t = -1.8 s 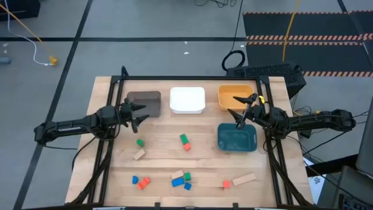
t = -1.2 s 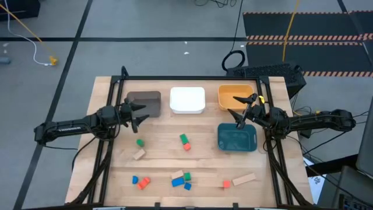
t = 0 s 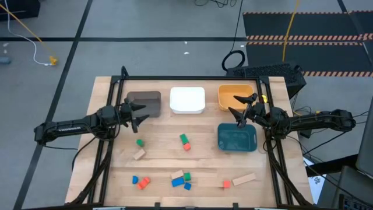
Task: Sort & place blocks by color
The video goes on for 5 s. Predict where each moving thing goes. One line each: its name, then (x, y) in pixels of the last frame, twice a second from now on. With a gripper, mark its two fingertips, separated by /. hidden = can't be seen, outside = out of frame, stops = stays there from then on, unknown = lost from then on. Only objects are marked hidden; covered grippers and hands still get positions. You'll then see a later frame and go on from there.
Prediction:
robot's right gripper: (228, 108)/(233, 98) (229, 106)/(233, 98) (230, 106)/(234, 97) (232, 107)/(232, 98) (222, 117)/(222, 107) (223, 145)/(220, 138) (227, 180)/(223, 173) (238, 208)/(230, 197) (246, 186)/(246, 173) (246, 187)/(244, 174) (242, 184)/(239, 173)

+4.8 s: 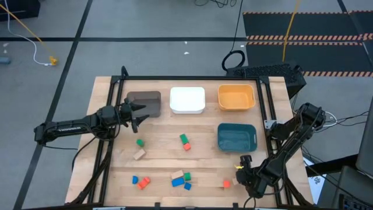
long wooden block: (244, 179) (244, 179) (243, 179) (239, 172) (233, 133) (239, 98) (240, 100) (238, 102) stops
robot's right gripper: (241, 183)/(239, 170) (243, 185)/(240, 176) (240, 181)/(239, 177) (235, 182)/(234, 177) (227, 126)/(230, 121) (233, 95)/(236, 91) (235, 92)/(239, 89) (235, 92)/(240, 88) (223, 98)/(228, 94) (220, 140)/(219, 133) (220, 178)/(216, 168)

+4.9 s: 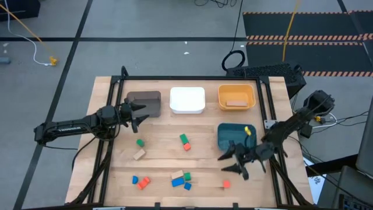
red cube: (226, 184) (226, 184) (226, 184) (226, 184) (226, 183) (227, 182) (227, 169) (229, 153) (236, 137) (237, 138) (233, 138)
robot's right gripper: (221, 171)/(218, 161) (219, 183)/(217, 173) (225, 191)/(223, 181) (226, 187)/(224, 177) (225, 188)/(223, 178) (224, 184)/(224, 179) (224, 190)/(222, 185) (227, 149)/(227, 143) (232, 138)/(234, 134) stops

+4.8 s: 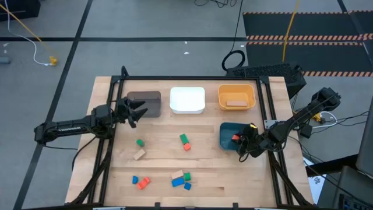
robot's left gripper: (146, 102)/(148, 109) (145, 101)/(147, 107) (143, 98)/(145, 103) (151, 107)/(151, 113) (151, 105)/(150, 113) (151, 103)/(151, 112) (153, 105)/(153, 113) (164, 116)/(166, 125) (156, 132)/(159, 139) (150, 136)/(155, 142) (143, 132)/(149, 138)
robot's right gripper: (231, 139)/(233, 135) (228, 139)/(232, 133) (228, 137)/(231, 132) (226, 131)/(227, 123) (228, 123)/(228, 116) (227, 124)/(228, 115) (228, 119)/(230, 111) stops

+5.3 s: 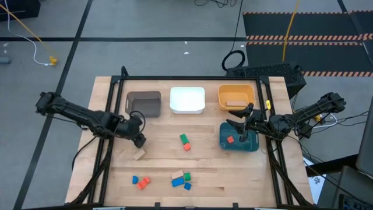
green cylinder block: hidden hidden hidden hidden hidden (149, 118) hidden hidden hidden (148, 104) hidden
robot's left gripper: (140, 133)/(146, 139) (138, 138)/(145, 144) (137, 138)/(145, 143) (139, 139)/(143, 142) (141, 138)/(144, 141) (149, 119)/(153, 122) (141, 100)/(145, 103) (144, 100)/(148, 103) (149, 101)/(154, 104) (147, 100)/(154, 104) (145, 107)/(152, 112)

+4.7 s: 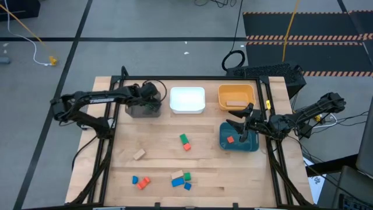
short wooden block: (139, 154) (139, 154) (139, 154) hidden hidden hidden hidden hidden (164, 132) (168, 118) (169, 111)
robot's left gripper: (148, 96)/(155, 101) (147, 122)/(153, 127) (142, 147)/(149, 152) (135, 153)/(143, 157) (133, 154)/(140, 159) (134, 154)/(138, 158) (137, 152)/(141, 155) (153, 153)/(155, 157) (165, 131)/(167, 135) (167, 120)/(170, 124) (170, 109)/(172, 113)
robot's right gripper: (227, 120)/(229, 112) (227, 120)/(229, 112) (227, 120)/(229, 112) (227, 120)/(229, 112) (227, 120)/(229, 112) (227, 120)/(229, 112) (227, 120)/(229, 112) (227, 120)/(229, 112) (227, 120)/(229, 112) (227, 120)/(229, 112) (230, 109)/(235, 101)

